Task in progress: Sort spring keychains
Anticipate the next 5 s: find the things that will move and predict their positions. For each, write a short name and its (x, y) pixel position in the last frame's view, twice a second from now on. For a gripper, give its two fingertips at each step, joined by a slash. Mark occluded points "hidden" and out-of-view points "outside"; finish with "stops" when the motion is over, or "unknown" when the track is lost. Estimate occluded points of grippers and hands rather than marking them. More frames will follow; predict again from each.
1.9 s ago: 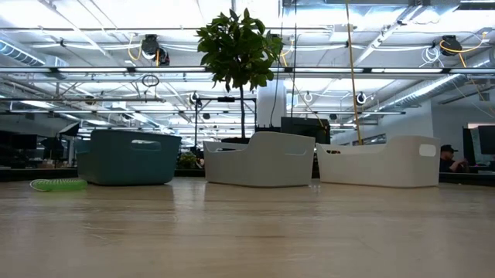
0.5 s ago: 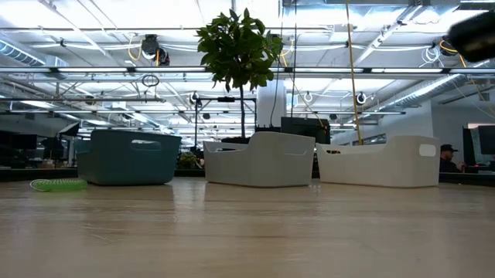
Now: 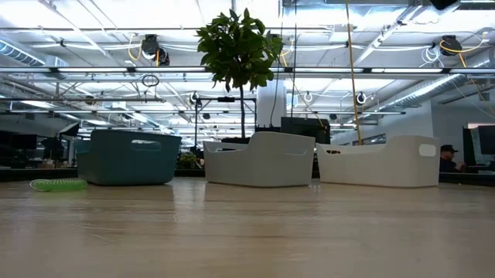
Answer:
robot's left gripper: outside outside outside outside outside outside outside outside outside outside (156, 32)/(156, 30)
robot's right gripper: outside outside outside outside outside outside outside outside outside outside/(350, 10) (388, 26)/(363, 49)

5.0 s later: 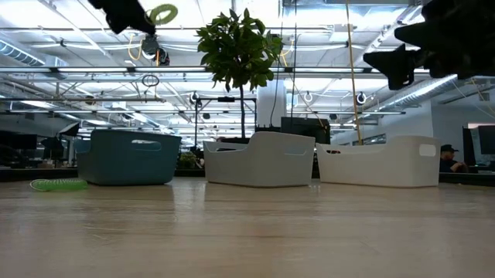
yellow-green spring keychain: (162, 15) (158, 28) (153, 41) (151, 72) (148, 110) (146, 138) hidden hidden hidden hidden hidden
robot's left gripper: (156, 32)/(156, 30) (151, 44)/(150, 42) (145, 55)/(144, 53) (145, 77)/(145, 76) (136, 120)/(137, 120) (137, 141)/(138, 142) (126, 165)/(128, 166) (127, 160)/(136, 159) (135, 121)/(136, 119) (105, 108)/(103, 96) (71, 71)/(60, 53)
robot's right gripper: (388, 26)/(363, 49) (397, 61)/(370, 76) (399, 68)/(378, 81) (408, 60)/(386, 74) stops

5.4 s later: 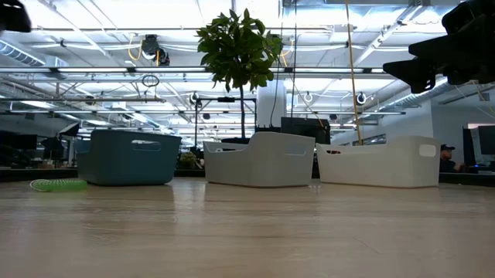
robot's left gripper: outside outside outside outside outside outside outside outside outside (4, 39)/(2, 38) (152, 50)/(151, 50)

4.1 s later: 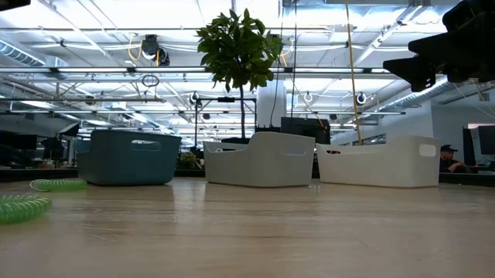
blue spring keychain: hidden hidden hidden (225, 90) (242, 125) (247, 144) hidden hidden hidden hidden hidden
robot's left gripper: outside (42, 44)/(41, 43) (173, 56)/(173, 56) (232, 92)/(232, 92) (247, 125)/(247, 125) (257, 151)/(257, 151) (259, 155)/(258, 162) (258, 117)/(256, 133) (240, 78)/(235, 88) (194, 51)/(179, 54) (147, 39)/(140, 29)

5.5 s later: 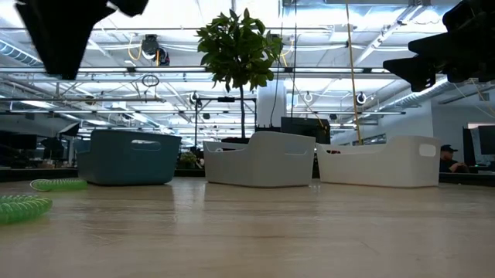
blue spring keychain: hidden hidden hidden hidden hidden (12, 130) (77, 104) (143, 97) (207, 84) (241, 104) (253, 125)
robot's left gripper: (47, 73)/(62, 80) outside outside outside outside outside (5, 56)/(5, 56) (137, 104)/(137, 104) (205, 81)/(205, 81) (242, 100)/(242, 100) (254, 137)/(254, 137)

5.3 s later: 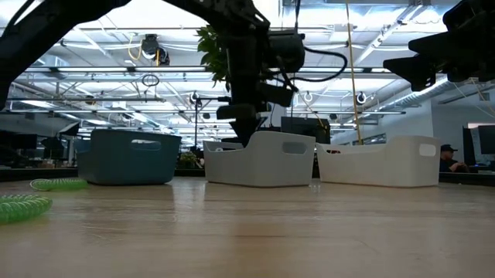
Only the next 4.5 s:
robot's left gripper: (253, 155)/(253, 155) (250, 157)/(248, 158) (248, 150)/(245, 160) (240, 97)/(238, 112) (207, 51)/(207, 56) (118, 16)/outside (56, 35)/(75, 22) (40, 105)/(64, 110) (55, 166)/(73, 179) (52, 194)/(67, 202)

